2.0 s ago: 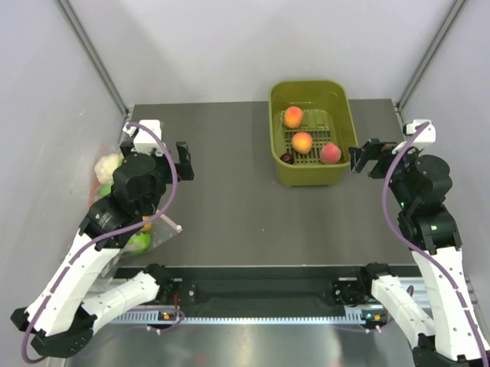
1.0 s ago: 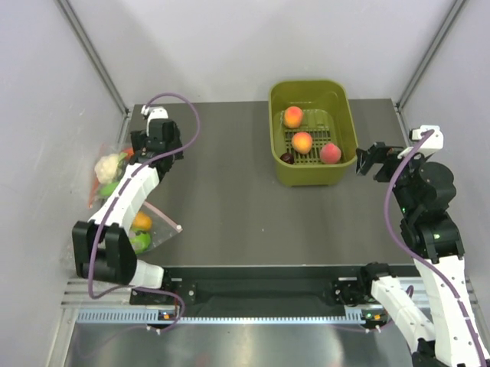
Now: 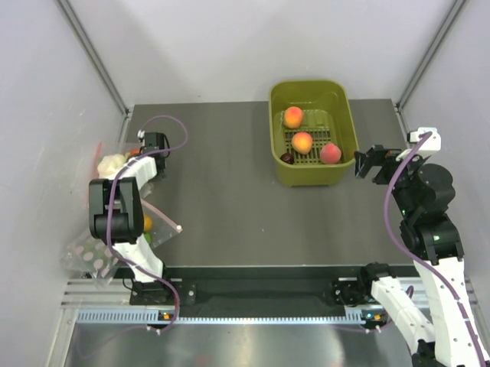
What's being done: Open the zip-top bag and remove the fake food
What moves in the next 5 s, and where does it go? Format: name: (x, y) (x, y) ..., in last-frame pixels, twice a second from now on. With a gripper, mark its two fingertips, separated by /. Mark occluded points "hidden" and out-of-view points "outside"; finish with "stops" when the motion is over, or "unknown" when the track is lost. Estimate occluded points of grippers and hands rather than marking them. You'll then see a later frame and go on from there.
clear zip-top bag with orange zipper and fake vegetables: (122, 173) (170, 168) (201, 183) (212, 194) (220, 201) (226, 208) (225, 207) (224, 204) (219, 201) stops
robot's left gripper: (149, 181)/(150, 180) (200, 178)/(200, 178) (209, 194)/(209, 194) (212, 201)/(213, 201) (229, 196)/(239, 199) (195, 190)/(220, 189) (190, 213)/(213, 209) (207, 212)/(208, 212) (215, 219)/(221, 218) (199, 210)/(216, 207) (197, 219)/(214, 217)
robot's right gripper: (356, 151)/(389, 151) (355, 151)/(388, 152) (300, 156)/(326, 147) (245, 175)/(262, 159) (256, 199)/(272, 180) (237, 230)/(257, 213) (252, 237)/(265, 231) (255, 222)/(255, 222) (247, 178)/(258, 175) (232, 220)/(247, 210) (222, 233)/(234, 227)

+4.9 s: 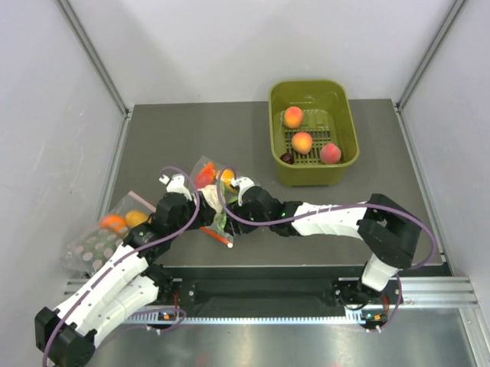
clear zip-top bag with orange zipper and fake vegetables: (214, 200) (218, 200) (218, 195) (223, 189) (239, 187) (249, 194) (261, 202) (267, 219) (271, 233) (272, 239) (274, 242)
robot's left gripper: (197, 214)/(215, 211) (198, 221)/(215, 219) (204, 221)/(220, 220) (211, 194)/(228, 198) (238, 191)/(252, 206) (232, 192)/(246, 209) (243, 196)/(245, 198) (247, 208)/(247, 208) (256, 219)/(256, 220) (257, 227)/(258, 228) (246, 210)/(253, 230)
robot's right gripper: (225, 230)/(237, 223) (224, 238)/(233, 233) (226, 236)/(226, 236) (239, 201)/(239, 201) (247, 197)/(247, 197) (246, 196)/(247, 196) (247, 195)/(249, 195) (267, 190)/(277, 178) (267, 222)/(274, 198) (256, 228)/(258, 217) (262, 221)/(262, 221)

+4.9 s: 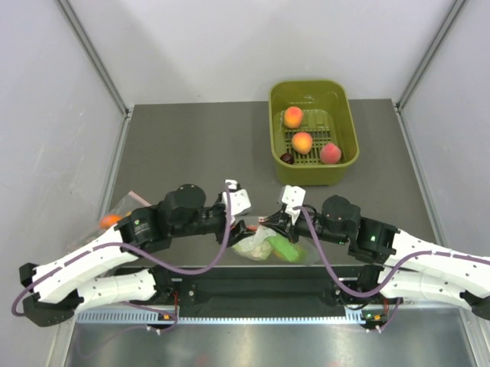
clear zip-top bag with orange zipper and fake vegetables: (274, 242) (275, 242) (276, 242) (277, 243) (277, 243) (279, 245) (279, 246) (284, 247) (286, 251) (284, 256) (284, 256)
robot's left gripper: (248, 213)/(255, 232) (262, 204)/(268, 226) (259, 202)/(265, 224) (262, 208)/(267, 227) (263, 210)/(266, 225) (266, 220)/(267, 223) (263, 221)/(264, 224) (263, 223)/(264, 227) (265, 226)/(265, 230) stops
robot's right gripper: (262, 221)/(262, 221) (263, 227)/(263, 227) (263, 230)/(263, 230) (262, 225)/(262, 225) (262, 226)/(262, 226) (264, 227)/(265, 225) (267, 228)/(268, 227) (271, 226)/(271, 226) (271, 237)/(275, 223) (267, 233)/(271, 220) (265, 228)/(265, 228)

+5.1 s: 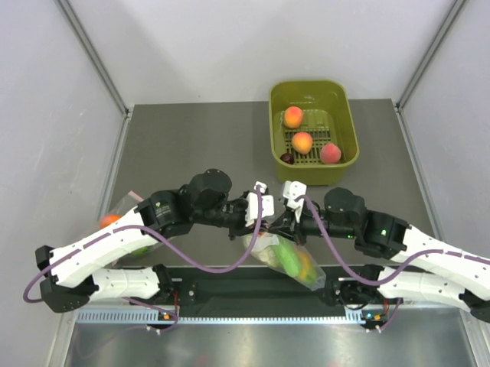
clear zip-top bag with orange zipper and fake vegetables: (284, 256) (289, 255) (294, 254) (282, 243) (273, 240) (280, 243) (280, 242) (282, 234) (280, 218) (285, 206) (291, 212)
robot's left gripper: (267, 226)/(267, 229) (273, 225)/(273, 229) (275, 226)/(275, 229) (265, 222)/(266, 225) (260, 228)/(260, 232) (263, 231)/(263, 234) (265, 228)/(265, 231) (262, 226)/(263, 229) (252, 221)/(253, 224) (241, 227)/(243, 230) (256, 236)/(257, 239)
robot's right gripper: (267, 227)/(267, 227) (274, 227)/(274, 227) (281, 224)/(281, 223) (282, 217)/(282, 217) (272, 225)/(278, 208) (265, 236)/(266, 223) (268, 223)/(268, 223) (282, 205)/(282, 205) (287, 181)/(287, 181) (301, 165)/(301, 165) (298, 178)/(315, 171)

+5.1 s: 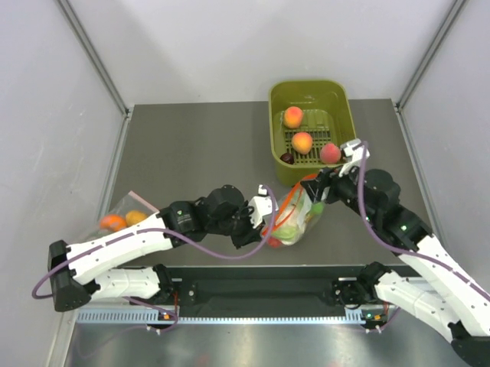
clear zip-top bag with orange zipper and fake vegetables: (293, 214) (292, 217) (294, 217) (292, 220) (291, 223) (290, 222) (276, 216) (266, 218) (259, 224) (256, 227) (256, 227)
robot's left gripper: (260, 236)/(262, 239) (269, 227)/(270, 229) (271, 230)/(272, 232) (268, 214)/(278, 238) (288, 202)/(302, 225) (284, 211)/(284, 211) (260, 193)/(260, 193) (247, 192)/(247, 192) (250, 206)/(250, 206) (250, 210)/(250, 210) (248, 214)/(248, 214)
robot's right gripper: (302, 180)/(320, 174) (293, 208)/(309, 204) (291, 217)/(294, 216) (294, 222)/(294, 222) (297, 227)/(297, 227) (303, 228)/(303, 228) (302, 230)/(302, 230) (296, 228)/(300, 228) (282, 213)/(296, 207) (253, 221)/(266, 214) (260, 236)/(274, 230)

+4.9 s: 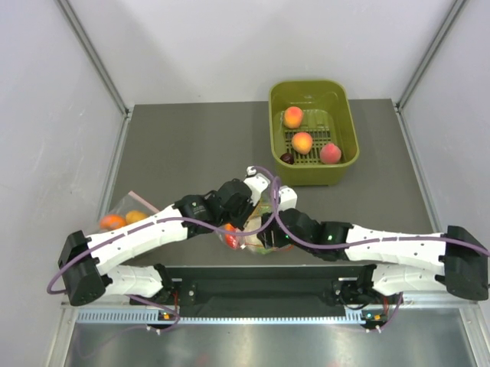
clear zip-top bag with orange zipper and fake vegetables: (256, 227) (256, 227) (256, 226) (256, 225) (256, 225) (267, 226) (274, 228) (276, 229) stops
robot's left gripper: (247, 214)/(247, 214) (253, 214)/(253, 214) (256, 215)/(256, 216) (255, 216)/(255, 216) (256, 216)/(256, 216) (255, 216)/(255, 216) (260, 216)/(260, 216) (265, 217)/(265, 217) (260, 218)/(261, 218) (262, 222)/(262, 223) (264, 226)/(265, 226)
robot's right gripper: (258, 234)/(272, 229) (264, 237)/(282, 230) (254, 236)/(278, 227) (250, 230)/(269, 224) (263, 229)/(269, 227) (281, 225)/(288, 223) (290, 222)/(296, 221) (293, 226)/(298, 223) (289, 221)/(289, 221) (276, 234)/(276, 234) (266, 242)/(290, 229)

